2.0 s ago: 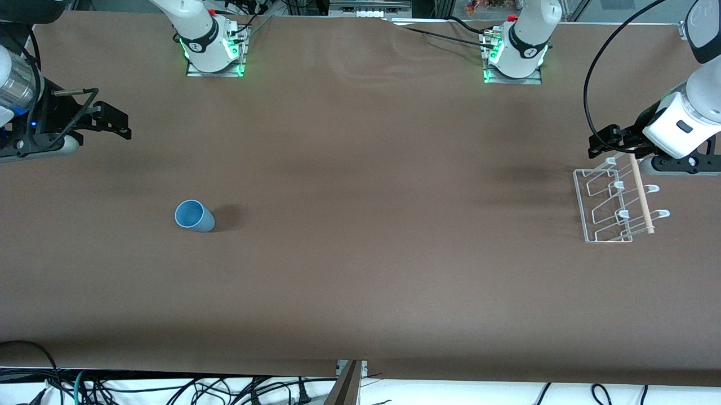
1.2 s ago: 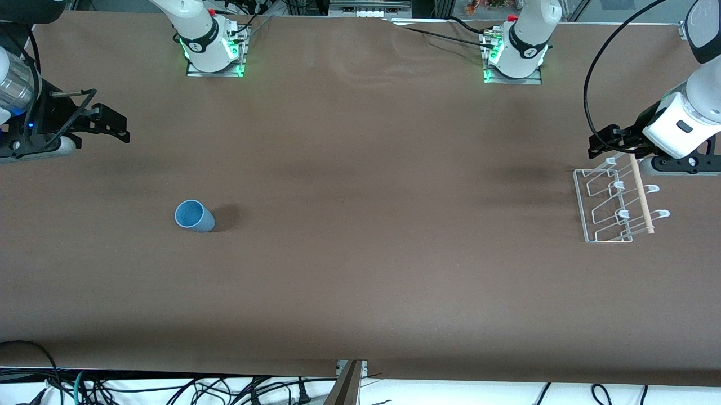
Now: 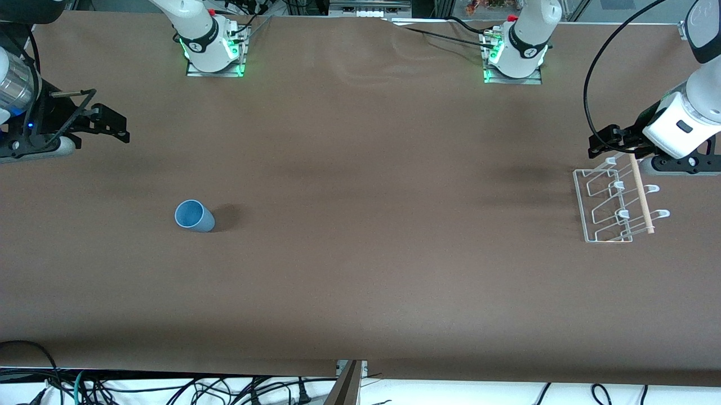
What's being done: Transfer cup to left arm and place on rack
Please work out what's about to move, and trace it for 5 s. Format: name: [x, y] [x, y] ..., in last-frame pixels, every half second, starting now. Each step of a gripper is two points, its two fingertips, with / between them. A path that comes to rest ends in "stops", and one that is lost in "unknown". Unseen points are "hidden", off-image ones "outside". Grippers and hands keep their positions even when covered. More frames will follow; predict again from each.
robot's right gripper: [82, 144]/[126, 139] [82, 144]/[126, 139] [82, 144]/[126, 139] [82, 145]/[126, 140] [86, 153]/[128, 149] [114, 180]/[152, 176] [134, 193]/[168, 187] [144, 210]/[176, 204] [156, 220]/[186, 214] [172, 219]/[190, 215] [185, 220]/[187, 220]

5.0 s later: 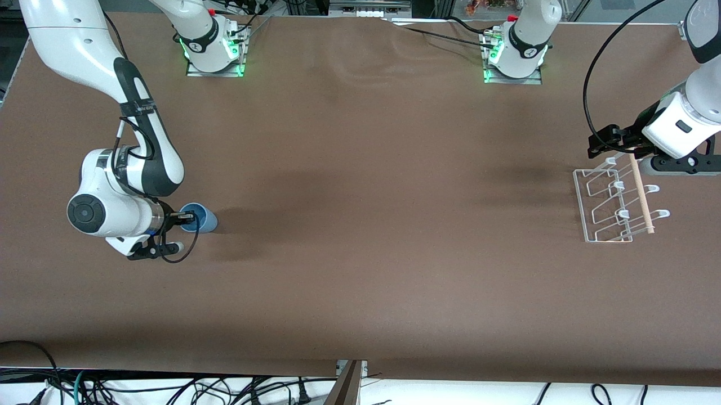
blue cup: [198, 218] [230, 220] [297, 212] [339, 204] [380, 196] [390, 195] [394, 192] [396, 190] [395, 189] [395, 186] [417, 175]
robot's left gripper: [590, 154]/[633, 155] [588, 151]/[631, 157] [561, 146]/[597, 161] [520, 155]/[537, 186] [476, 169]/[480, 206] [440, 177]/[443, 216] [408, 179]/[412, 216] [392, 178]/[395, 211] [392, 183]/[393, 211] [392, 181]/[393, 209] [416, 168]/[414, 196]
robot's right gripper: [185, 220]/[187, 220] [217, 220]/[218, 220] [285, 208]/[286, 208] [354, 192]/[355, 193] [378, 188]/[379, 188] [379, 189]/[380, 190] [381, 188]/[383, 188] [386, 184]/[388, 185] [386, 184]/[390, 186] [355, 188]/[375, 203] [253, 202]/[275, 219]

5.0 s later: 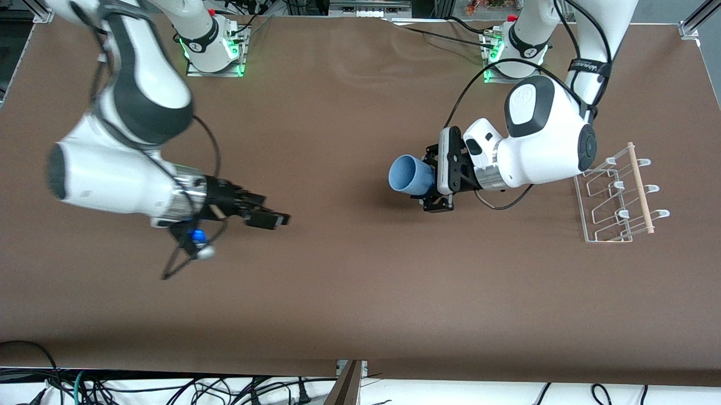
blue cup: [412, 175] [461, 173] hidden [585, 152] [607, 146] [620, 143] [622, 145] [607, 159] [598, 169] [597, 172] hidden
robot's left gripper: [413, 169]/[411, 197] [464, 164]/[463, 191] [537, 153]/[541, 180] [579, 141]/[592, 166] [610, 134]/[624, 156] [624, 131]/[639, 152] [628, 135]/[641, 155] [623, 143]/[634, 163] [617, 142]/[631, 168] [618, 142]/[639, 166] [587, 144]/[622, 160]
robot's right gripper: [264, 202]/[286, 219] [161, 203]/[182, 218] [128, 185]/[159, 195] [106, 150]/[144, 155] [105, 140]/[145, 143] [102, 142]/[143, 144] [97, 140]/[138, 141] [93, 142]/[135, 143] stops

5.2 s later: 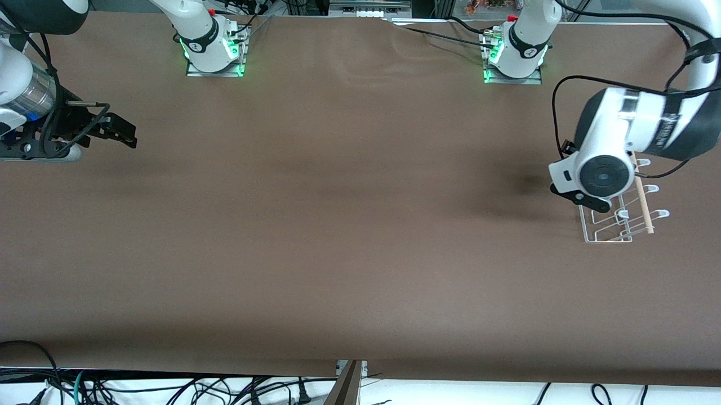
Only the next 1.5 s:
robot's left gripper: [577, 148]/[615, 161] [564, 161]/[605, 171] [581, 169]/[626, 174] [569, 169]/[611, 171]

